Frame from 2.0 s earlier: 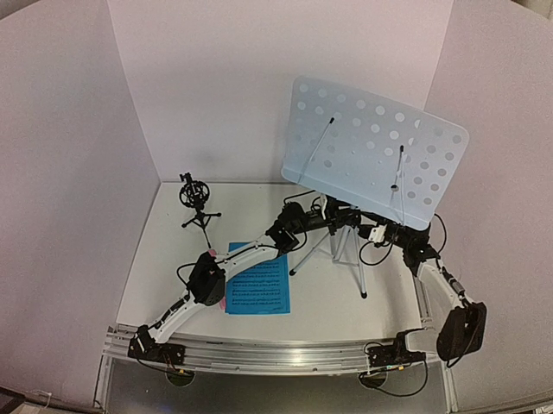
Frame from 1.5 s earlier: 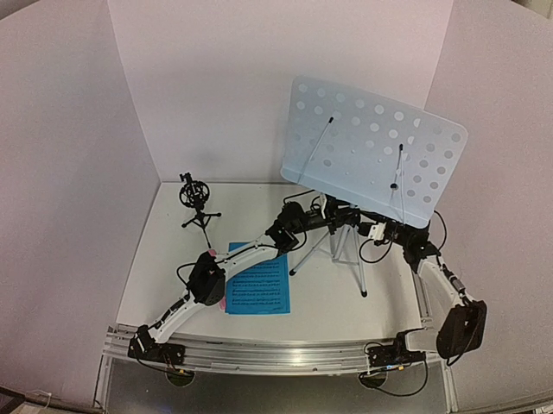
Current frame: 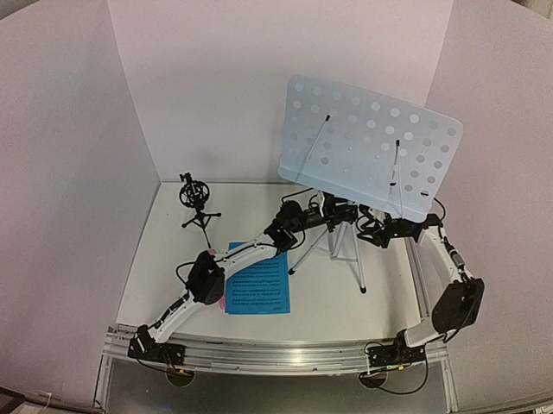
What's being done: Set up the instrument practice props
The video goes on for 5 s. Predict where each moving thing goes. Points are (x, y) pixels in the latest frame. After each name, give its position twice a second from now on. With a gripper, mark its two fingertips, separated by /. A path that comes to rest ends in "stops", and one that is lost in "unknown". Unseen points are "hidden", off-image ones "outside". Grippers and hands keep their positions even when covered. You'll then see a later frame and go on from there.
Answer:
light blue music stand: (364, 162) (362, 160) (360, 157) (354, 152) (340, 139) (329, 131) (326, 129) (328, 127) stops
left gripper: (357, 208)/(353, 201) (356, 205)/(351, 199) (355, 203)/(349, 196) (350, 198)/(345, 191) (338, 184)/(331, 178) (329, 177)/(322, 171) (325, 178)/(318, 171) (324, 192)/(315, 179) (319, 208)/(312, 191) (313, 217)/(307, 195) (300, 232)/(296, 210)
right gripper: (357, 236)/(361, 225) (355, 242)/(358, 235) (351, 244)/(354, 240) (343, 232)/(345, 229) (333, 217)/(336, 214) (327, 209)/(329, 206) (324, 205)/(327, 202) (325, 203)/(328, 200) (326, 203)/(329, 200) (326, 204)/(329, 201) (328, 208)/(330, 205)

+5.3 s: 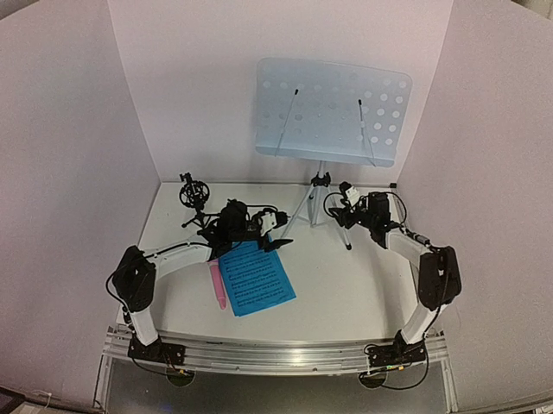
blue music sheet with title: (255, 274) (255, 274) (255, 274) (255, 274) (255, 274) (253, 274) (252, 273) (251, 273) (253, 265) (258, 249) (260, 218)
left gripper: (293, 241)/(289, 217) (265, 270)/(265, 250) (237, 298)/(240, 282) (235, 300)/(238, 286) (239, 313)/(242, 303) (239, 317)/(242, 310) (239, 317)/(243, 310) (239, 317)/(243, 310) (248, 289)/(249, 272) (243, 251)/(233, 231) (231, 246)/(214, 235)
right gripper: (328, 210)/(331, 208) (301, 236)/(304, 229) (273, 262)/(276, 251) (276, 273)/(280, 262) (278, 285)/(281, 275) (279, 292)/(282, 283) (276, 292)/(280, 284) (278, 292)/(280, 289) (282, 281)/(283, 278) (276, 267)/(276, 262) (276, 247)/(277, 244)

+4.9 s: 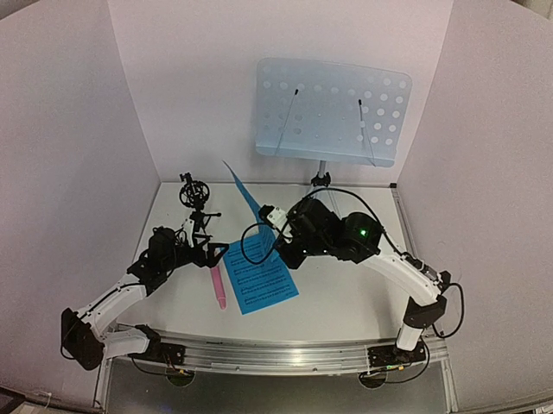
blue music sheet with title: (258, 217) (270, 223) (283, 228) (265, 251) (254, 254) (248, 253) (245, 257) (243, 261) (241, 270) (237, 265) (238, 260)
left gripper: (229, 247)/(212, 236) (241, 243)/(230, 230) (253, 239)/(249, 223) (245, 252)/(245, 231) (235, 256)/(232, 232) (222, 254)/(219, 227) (217, 245)/(216, 233) (215, 247)/(214, 244) (211, 246)/(210, 244) (212, 236)/(211, 234) (211, 233)/(211, 230)
right gripper: (276, 247)/(276, 243) (277, 252)/(278, 249) (279, 258)/(280, 254) (263, 279)/(264, 275) (265, 282)/(266, 278) (274, 278)/(275, 275) (280, 280)/(281, 277) (288, 283)/(289, 279) (277, 287)/(279, 283) (241, 299)/(246, 296) (243, 297)/(249, 293)

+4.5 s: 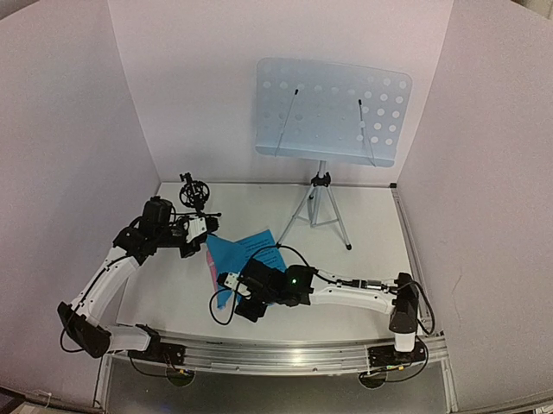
blue music sheet with title: (237, 265) (238, 260) (240, 254) (242, 249) (244, 239) (243, 237) (241, 242) (247, 236) (252, 222) (245, 205) (241, 214)
left gripper: (212, 236)/(211, 234) (211, 233)/(211, 230) (211, 229)/(210, 227) (211, 226)/(210, 223) (213, 224)/(212, 221) (216, 227)/(215, 223) (219, 234)/(217, 229) (211, 226)/(206, 219) (202, 213)/(195, 205) (216, 224)/(213, 221) (226, 217)/(226, 215)
right gripper: (241, 299)/(246, 296) (243, 297)/(249, 293) (245, 294)/(253, 290) (247, 292)/(256, 287) (256, 287)/(265, 278) (249, 269)/(259, 262) (247, 252)/(253, 249) (255, 238)/(257, 236) (263, 223)/(265, 220) (265, 210)/(265, 208) (257, 206)/(257, 204)

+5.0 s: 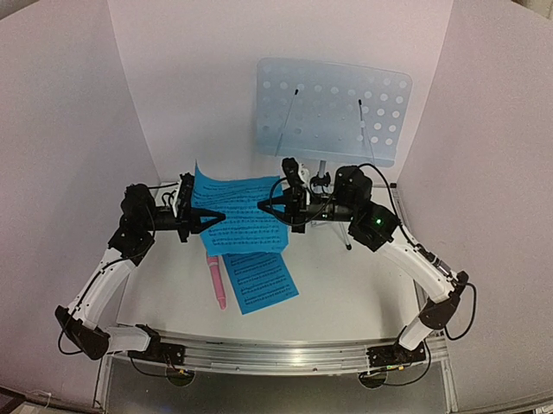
blue music sheet with title: (241, 214) (246, 206) (247, 204) (244, 199) (242, 190) (240, 180) (239, 190) (239, 207) stops
left gripper: (226, 217)/(226, 215) (224, 219)/(224, 217) (223, 219)/(223, 216) (221, 211)/(221, 209) (220, 205)/(219, 203) (219, 202)/(218, 199) stops
right gripper: (257, 206)/(257, 204) (266, 209)/(266, 207) (268, 210)/(268, 207) (266, 222)/(267, 219) (269, 236)/(270, 232) (274, 247)/(274, 243) (272, 244)/(273, 240) (269, 237)/(270, 233) (271, 241)/(272, 237) stops

